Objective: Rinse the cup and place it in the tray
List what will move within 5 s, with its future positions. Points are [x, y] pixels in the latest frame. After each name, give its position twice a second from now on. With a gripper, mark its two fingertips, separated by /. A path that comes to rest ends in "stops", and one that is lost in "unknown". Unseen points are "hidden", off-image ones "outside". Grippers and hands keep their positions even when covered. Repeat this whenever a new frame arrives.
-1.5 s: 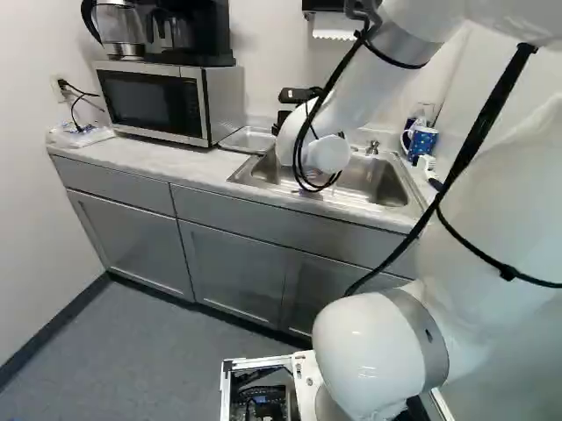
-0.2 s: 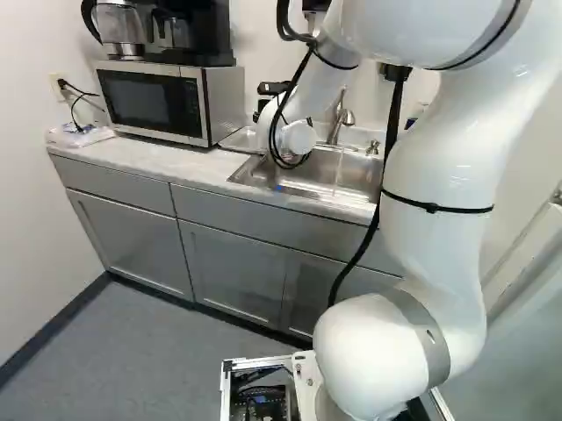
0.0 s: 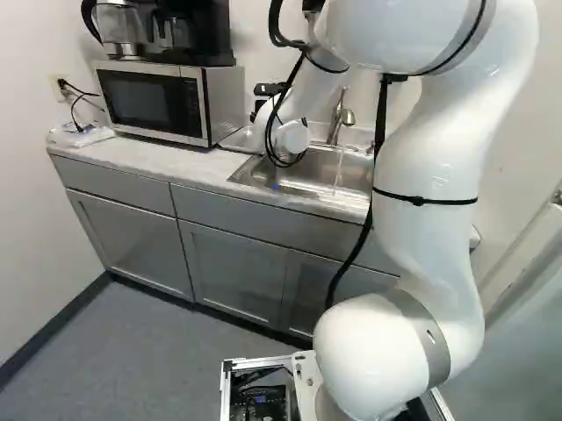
black robot gripper: [255, 119]/[273, 122] [253, 121]/[272, 124] [252, 123]/[270, 126] [250, 125]/[270, 127] [245, 122]/[278, 125] [245, 115]/[280, 119] [248, 107]/[284, 111] [253, 103]/[289, 107] [261, 95]/[298, 100] [270, 88]/[307, 93] [280, 82]/[317, 87]

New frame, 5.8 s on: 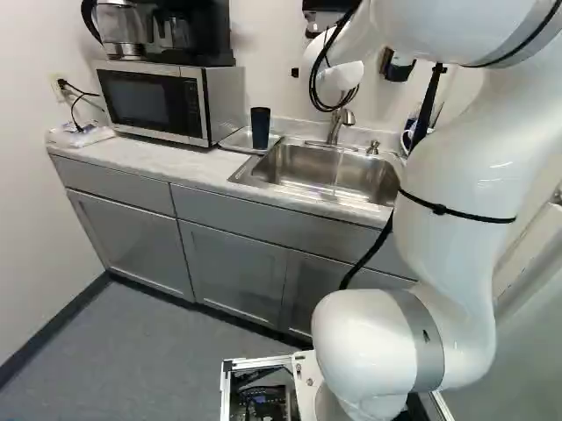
black robot gripper: [296, 74]/[333, 80] [304, 77]/[341, 83] [306, 80]/[342, 86] [307, 82]/[343, 89] [308, 85]/[344, 92] [308, 86]/[345, 94] [308, 87]/[346, 95] [307, 88]/[346, 96] [307, 89]/[348, 97] [310, 91]/[351, 99] [315, 94]/[358, 102]

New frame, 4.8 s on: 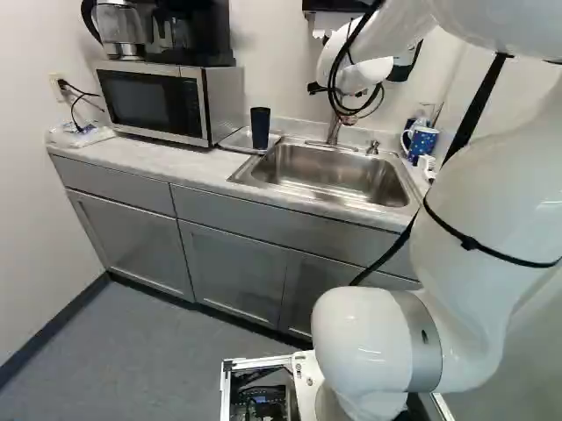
dark blue cup: [260, 128] [260, 128] [260, 128] [260, 128] [260, 128] [260, 128] [260, 128] [261, 127] [263, 127] [267, 125] [271, 123]
black robot gripper: [312, 92]/[354, 100] [320, 96]/[364, 104] [320, 109]/[365, 115] [319, 126]/[364, 132] [320, 144]/[364, 149] [320, 147]/[364, 152] stops

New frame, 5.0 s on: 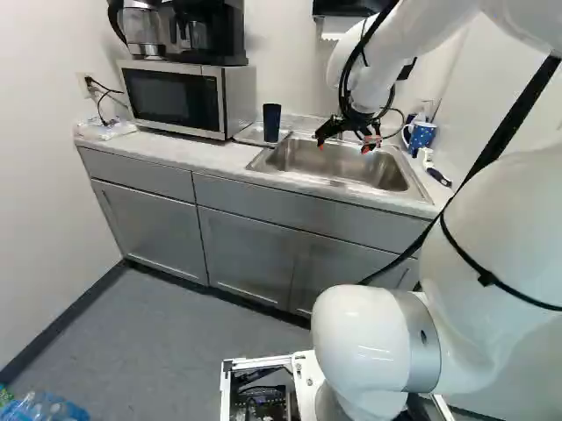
dark blue cup: [271, 123] [277, 120] [280, 118] [261, 116] [244, 115] [238, 115] [232, 114] [227, 114] stops
metal faucet handle: hidden hidden hidden hidden [302, 92] [296, 91] [289, 91] [284, 90] stops
black robot gripper: [321, 149]/[364, 153] [321, 150]/[364, 153] [321, 150]/[364, 153] [321, 150]/[364, 153] [321, 150]/[364, 153] [321, 150]/[364, 153] [321, 150]/[364, 153] [320, 150]/[363, 154] [319, 152]/[361, 156] [317, 154]/[360, 158] [312, 159]/[355, 164]

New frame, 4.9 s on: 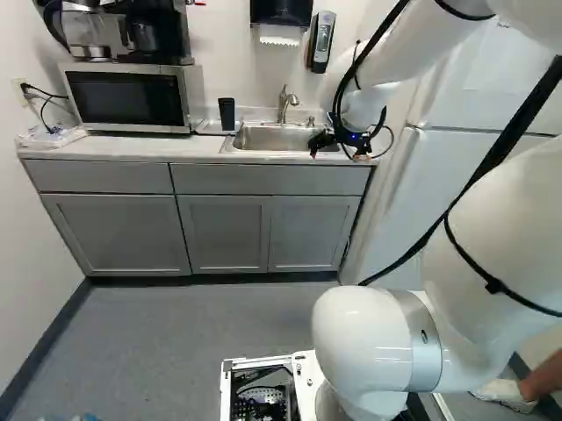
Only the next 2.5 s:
black robot gripper: [313, 158]/[357, 162] [306, 164]/[351, 170] [299, 171]/[347, 178] [294, 180]/[345, 187] [290, 188]/[344, 196] [288, 191]/[345, 199]

